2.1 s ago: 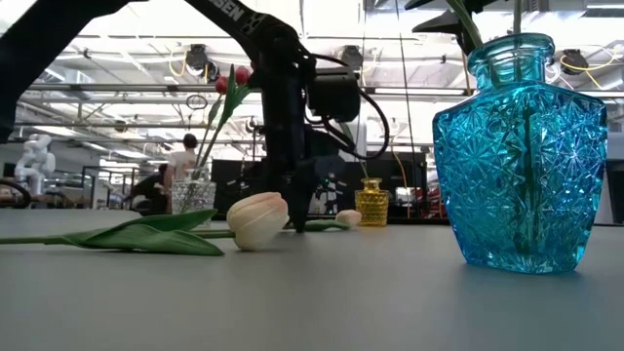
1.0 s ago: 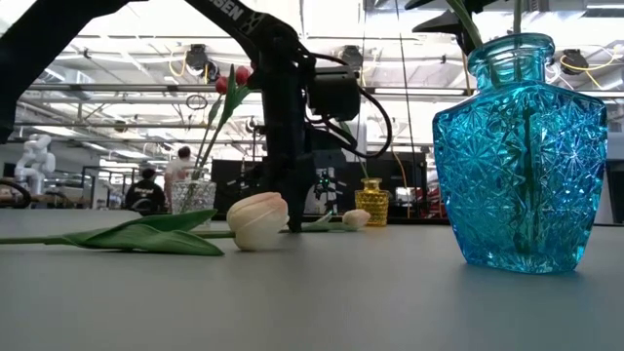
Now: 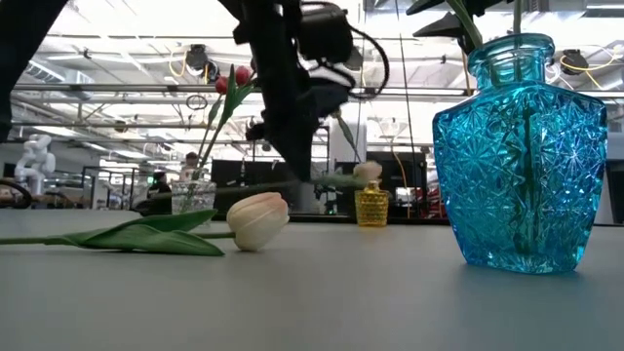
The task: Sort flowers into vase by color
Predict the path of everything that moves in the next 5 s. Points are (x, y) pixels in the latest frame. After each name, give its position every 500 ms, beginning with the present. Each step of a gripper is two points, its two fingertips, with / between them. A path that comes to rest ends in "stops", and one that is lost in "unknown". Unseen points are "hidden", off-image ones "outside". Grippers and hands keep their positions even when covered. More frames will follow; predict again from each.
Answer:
cream tulip with green stem: (306, 182) (306, 131) (306, 97) (322, 46) (320, 23) (319, 22) stops
robot's left gripper: (304, 181)/(304, 181) (308, 127)/(308, 127) (307, 95)/(307, 95) (331, 41)/(331, 41) outside outside outside outside stops
robot's right gripper: (406, 16)/(411, 35) (403, 8)/(408, 27) (403, 8)/(408, 27) outside/(404, 12) outside outside outside outside outside outside outside

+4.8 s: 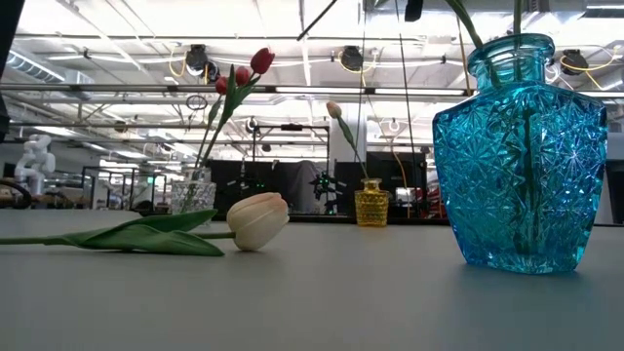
cream tulip with green stem: (317, 19) (318, 20) hidden (396, 34) (393, 50) (379, 67) (372, 75) (374, 79) (374, 81) (370, 88) (367, 101)
robot's right gripper: outside outside outside outside (392, 12)/(392, 12) (374, 63)/(374, 63) (364, 75)/(364, 75) (370, 80)/(370, 80) (370, 83)/(370, 83) (364, 87)/(364, 87) (361, 88)/(361, 88)

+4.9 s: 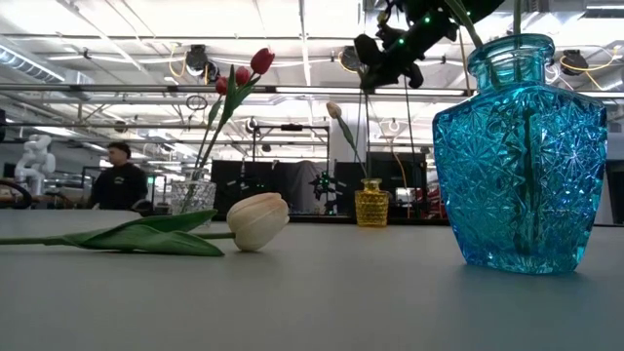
cream tulip with green stem: (367, 100) (367, 101) (368, 103) (368, 105) (368, 110) (368, 124) (364, 132) (358, 133) stops
robot's right gripper: (361, 89)/(361, 89) (361, 88)/(361, 88) (363, 91)/(363, 91) (363, 92)/(363, 92) (362, 92)/(364, 93) (361, 96)/(370, 99) (362, 102)/(374, 107) (363, 102)/(375, 106) (385, 75)/(397, 81) (403, 41)/(413, 51) (402, 31)/(412, 43)

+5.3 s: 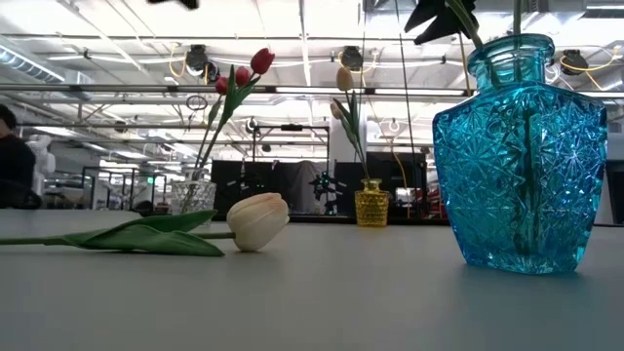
pale peach tulip with green leaves: (156, 232) (156, 232) (156, 232) (156, 232) (156, 232) (156, 232) (155, 232) (153, 227) (159, 201) (175, 149) (204, 90)
robot's left gripper: (195, 7)/outside (153, 77)/(146, 43) (117, 173)/(104, 158) (127, 199)/(116, 191) (119, 232)/(106, 236) (126, 241)/(115, 249) (114, 257)/(108, 261) (103, 261)/(102, 261) (132, 220)/(131, 220) (179, 165)/(179, 165) (226, 79)/(226, 79)
robot's right gripper: (404, 33)/(413, 44) (407, 36)/(416, 47) (410, 39)/(418, 50) (411, 40)/(419, 50) stops

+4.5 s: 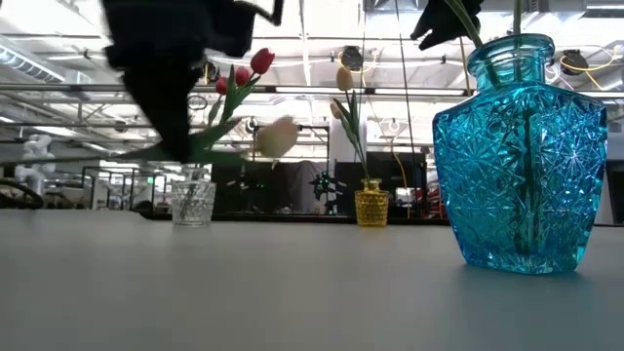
pale peach tulip with green leaves: (175, 149) (204, 90) (232, 30) (263, 25) (293, 20) (311, 17) (326, 20) (339, 19) stops
robot's left gripper: (179, 165)/(179, 165) (226, 79)/(226, 79) outside outside outside outside outside outside outside stops
robot's right gripper: (411, 40)/(418, 50) (414, 42)/(421, 52) (407, 30)/(414, 44) outside outside outside outside outside outside outside outside

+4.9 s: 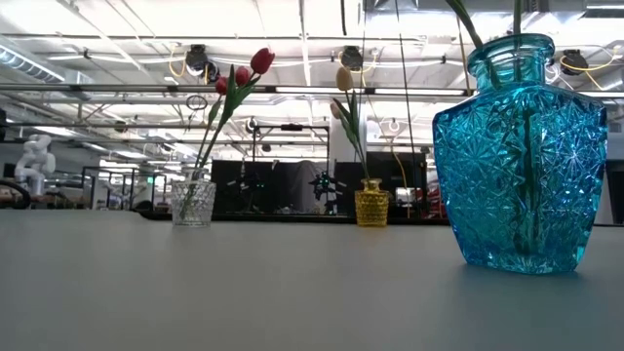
pale peach tulip with green leaves: (343, 18) (341, 18) (338, 19) (337, 20) (336, 20) (332, 20) (338, 23) (354, 28) (384, 37) (413, 47) (396, 59)
robot's right gripper: outside outside outside outside outside outside outside outside outside (395, 4)/(395, 4) (378, 35)/(378, 35)

